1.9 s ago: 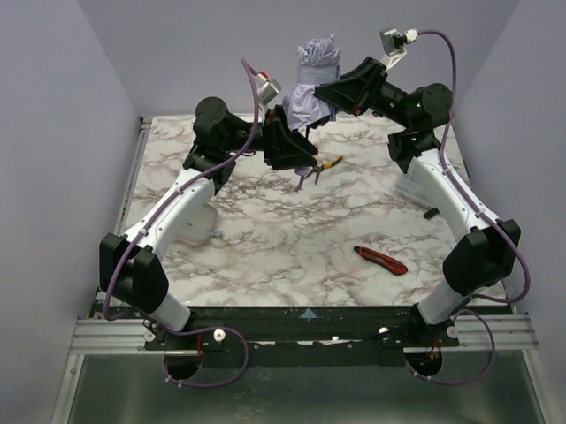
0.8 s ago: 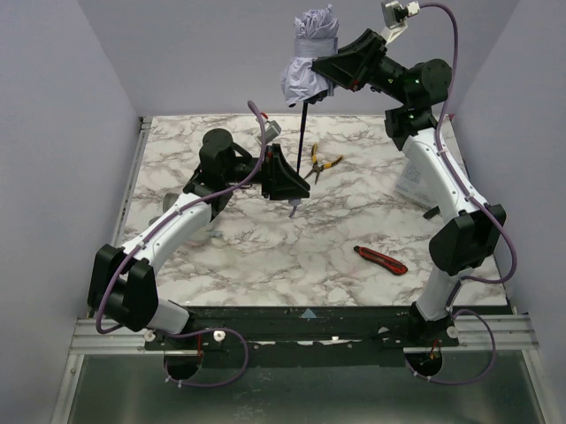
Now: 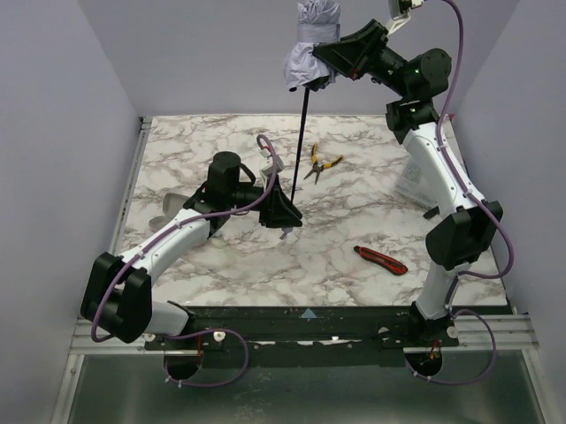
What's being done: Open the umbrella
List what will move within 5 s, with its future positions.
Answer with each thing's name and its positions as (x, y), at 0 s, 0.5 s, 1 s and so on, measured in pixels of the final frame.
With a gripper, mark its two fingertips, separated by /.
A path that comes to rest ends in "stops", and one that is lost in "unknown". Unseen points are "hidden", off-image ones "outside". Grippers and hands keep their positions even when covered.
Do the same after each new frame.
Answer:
lavender folding umbrella: (307, 81) (306, 83) (307, 86) (313, 115) (317, 131) (322, 159) (317, 180) (316, 180) (315, 173) stops
robot's left gripper: (302, 218)/(303, 224) (299, 228)/(300, 234) (298, 227)/(301, 235) (290, 173)/(303, 191) (257, 125)/(273, 155) (271, 116)/(283, 158) (296, 157)/(298, 168) (285, 165)/(288, 176) (282, 160)/(286, 172) (268, 148)/(276, 176) (288, 160)/(291, 175)
robot's right gripper: (315, 46)/(316, 44) (313, 46)/(314, 44) (314, 54)/(316, 52) (318, 88)/(319, 87) (313, 108)/(314, 103) (309, 144)/(310, 136) (300, 173)/(299, 164) (302, 192)/(305, 156) (299, 181)/(300, 171) (309, 184)/(310, 172) (312, 184)/(313, 172)

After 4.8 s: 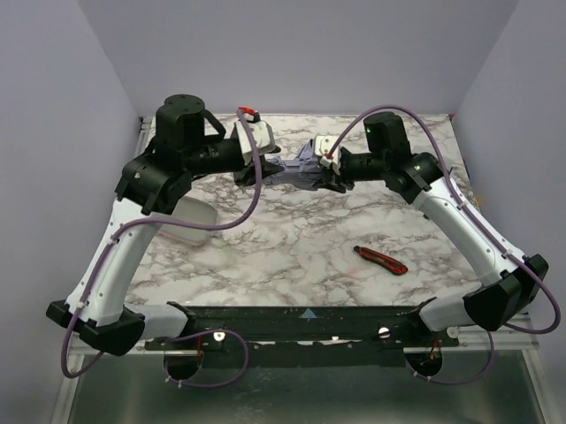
robot's left gripper: (281, 152)/(284, 168) (290, 161)/(293, 172) (287, 160)/(290, 169) (290, 167)/(292, 173) (291, 170)/(291, 171) (281, 154)/(282, 154) (268, 165)/(269, 165) (284, 202)/(284, 202) (266, 134)/(269, 136) (213, 117)/(239, 133) (267, 137)/(270, 177)
robot's right gripper: (313, 183)/(314, 171) (311, 184)/(311, 172) (310, 184)/(311, 172) (313, 182)/(314, 169) (314, 185)/(315, 173) (311, 190)/(311, 176) (310, 175)/(312, 162) (314, 166)/(319, 155) (310, 192)/(312, 180) (303, 164)/(306, 155) (298, 178)/(300, 173)

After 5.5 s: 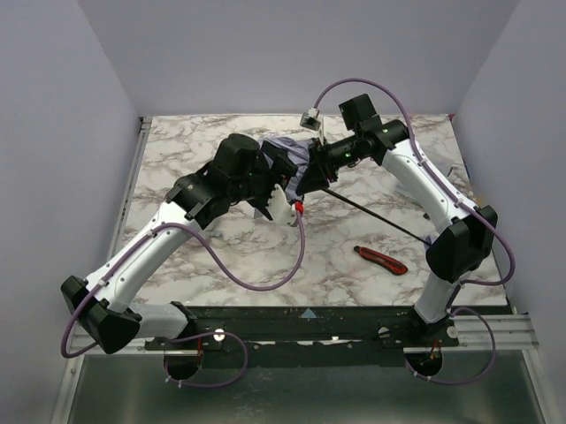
lavender folding umbrella: (310, 178) (309, 182) (300, 179) (276, 127) (296, 125) (305, 133) (312, 152) (308, 174) (299, 196) (301, 212) (299, 215)
robot's left gripper: (286, 154)/(272, 184) (278, 169)/(276, 175) (266, 182)/(266, 189) (245, 145)/(250, 150) (266, 140)/(270, 145) (275, 148)/(278, 153) (231, 146)/(254, 164) (219, 148)/(243, 163) (266, 183)/(274, 202) (285, 199)/(286, 203) (298, 220)/(298, 224)
robot's right gripper: (296, 192)/(297, 188) (296, 193)/(298, 186) (301, 120)/(312, 89) (309, 138)/(321, 108) (301, 90)/(313, 71) (301, 69)/(301, 68) (298, 93)/(299, 91) (276, 148)/(277, 146) (285, 154)/(286, 152) (289, 178)/(290, 176) (289, 179)/(290, 178)

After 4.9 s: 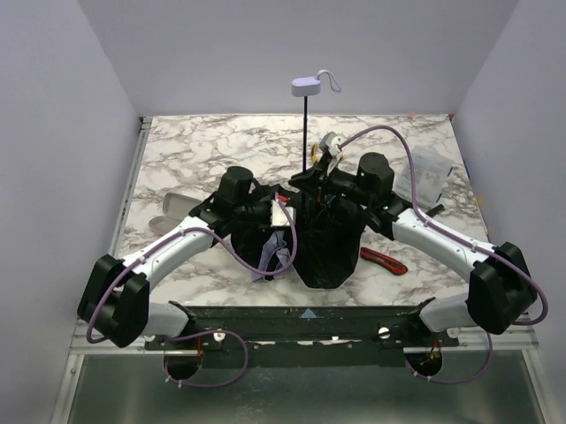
lavender folding umbrella: (300, 215) (297, 214) (292, 216) (301, 191) (298, 178) (301, 178) (287, 183) (288, 190) (292, 201) (305, 226) (304, 232)
robot's left gripper: (296, 215)/(296, 218) (296, 229)/(295, 235) (289, 226)/(286, 242) (284, 225)/(283, 245) (274, 174)/(283, 195) (275, 177)/(279, 187) (254, 177)/(255, 177) (252, 193)/(252, 194) (247, 198)/(249, 201) (262, 174)/(270, 190) (285, 204)/(287, 210)
robot's right gripper: (289, 180)/(290, 178) (285, 170)/(285, 168) (280, 170)/(281, 169) (291, 144)/(292, 142) (295, 133)/(297, 131) (296, 135)/(298, 133) (304, 140)/(306, 138) (312, 134)/(313, 132) (316, 133)/(317, 131) (309, 161)/(310, 159) (310, 164)/(311, 162)

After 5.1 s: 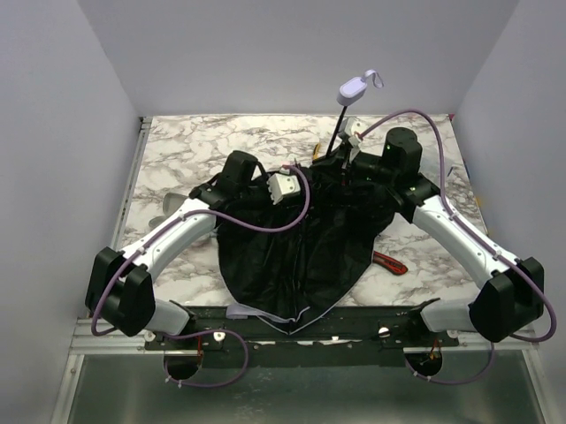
lavender folding umbrella: (303, 232) (303, 229) (302, 227) (302, 226) (303, 225) (306, 223) (305, 224) (300, 222) (275, 189) (219, 130) (186, 97)
robot's left gripper: (278, 206)/(279, 209) (249, 200)/(250, 201) (246, 188)/(246, 189) (264, 145)/(277, 165) (314, 162)/(319, 171) (320, 164)/(322, 167) (318, 160)/(322, 165) (320, 160)/(321, 161) (308, 137)/(309, 139) (276, 91)/(277, 93) (261, 110)/(261, 112)
robot's right gripper: (311, 165)/(311, 163) (314, 156)/(315, 154) (317, 152)/(318, 150) (314, 147)/(315, 145) (313, 144)/(314, 143) (317, 137)/(318, 136) (319, 128)/(321, 127) (321, 125)/(322, 124) (322, 134)/(336, 111) (336, 147)/(360, 130) (348, 131)/(376, 120)

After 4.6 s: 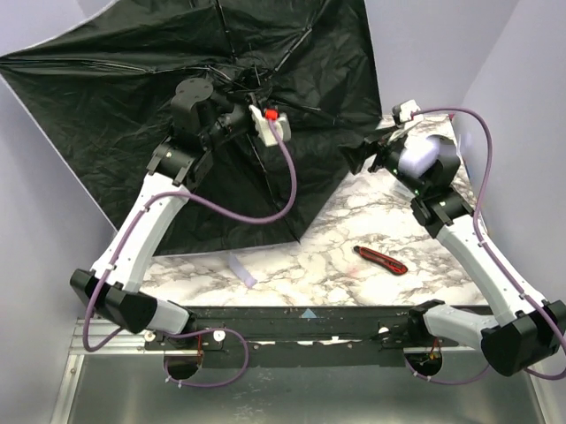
lavender folding umbrella: (203, 115) (181, 93) (199, 130) (193, 142) (201, 127) (203, 113) (216, 102) (214, 87) (214, 87) (216, 87) (220, 87)
robot's left gripper: (271, 90)/(272, 93) (259, 107)/(258, 109) (252, 126)/(251, 127) (256, 148)/(255, 149) (263, 134)/(261, 135) (268, 121)/(267, 123) (266, 106)/(264, 108) (237, 82)/(236, 84) (236, 78)/(235, 80) stops
robot's right gripper: (340, 145)/(365, 132) (347, 133)/(374, 121) (347, 132)/(369, 103) (323, 136)/(346, 94) (276, 148)/(297, 103) (283, 96)/(307, 72) (333, 63)/(334, 62) (383, 79)/(385, 77) (322, 170)/(344, 141) (303, 200)/(318, 177) (308, 205)/(320, 189)

